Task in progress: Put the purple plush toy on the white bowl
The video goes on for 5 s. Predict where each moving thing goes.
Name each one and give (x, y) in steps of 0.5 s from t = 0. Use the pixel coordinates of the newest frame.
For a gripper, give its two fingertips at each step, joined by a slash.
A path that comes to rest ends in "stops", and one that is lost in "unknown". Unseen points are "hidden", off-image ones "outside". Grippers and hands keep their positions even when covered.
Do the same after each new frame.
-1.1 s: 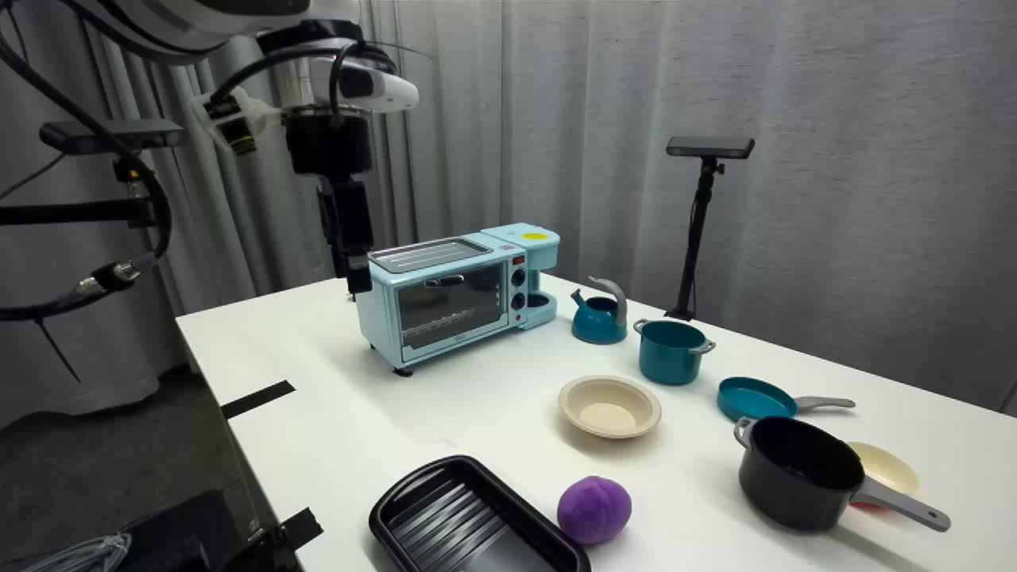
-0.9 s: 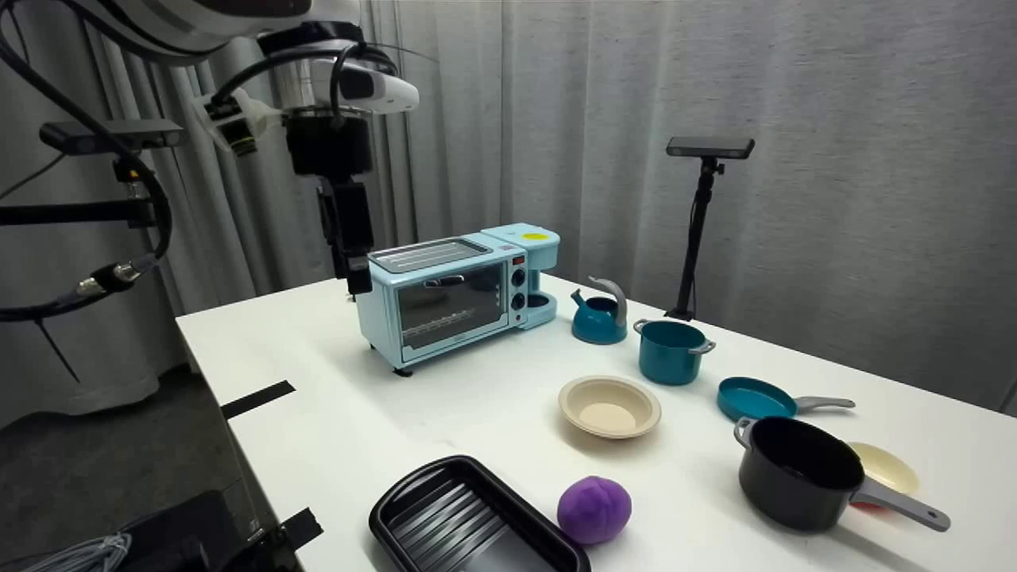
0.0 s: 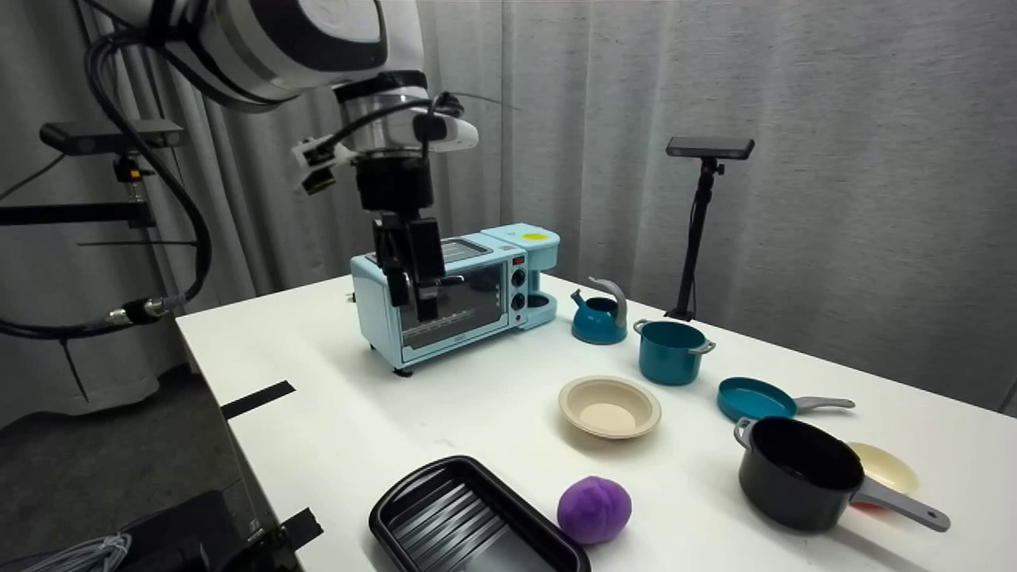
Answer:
purple plush toy: (594, 510) (594, 510) (594, 510) (598, 515) (601, 514) (596, 507) (583, 511) (584, 513) (584, 515) (588, 500) (594, 466)
gripper: (428, 318)/(403, 305) (522, 352)/(486, 334) (574, 395)/(534, 371) (593, 458)/(552, 428) (620, 515)/(581, 482) (613, 489)/(601, 479) (611, 464)/(610, 463) (612, 453)/(592, 441) (589, 500)/(543, 471) (596, 512)/(554, 490) (586, 494)/(571, 486)

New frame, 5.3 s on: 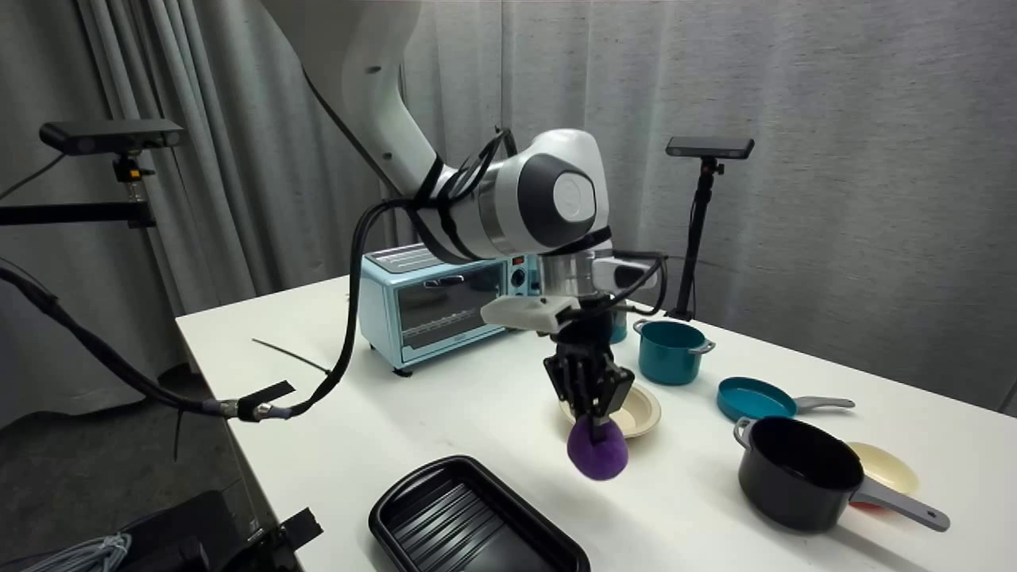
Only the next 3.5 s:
purple plush toy: (597, 448) (590, 418) (582, 387) (587, 388) (592, 398) stops
gripper: (597, 445)/(586, 441) (584, 351)/(576, 347) (567, 367)/(561, 363) (590, 381)/(583, 376) (606, 393)/(583, 375) (634, 381)/(605, 359) (660, 376)/(629, 353) (660, 376)/(629, 354)

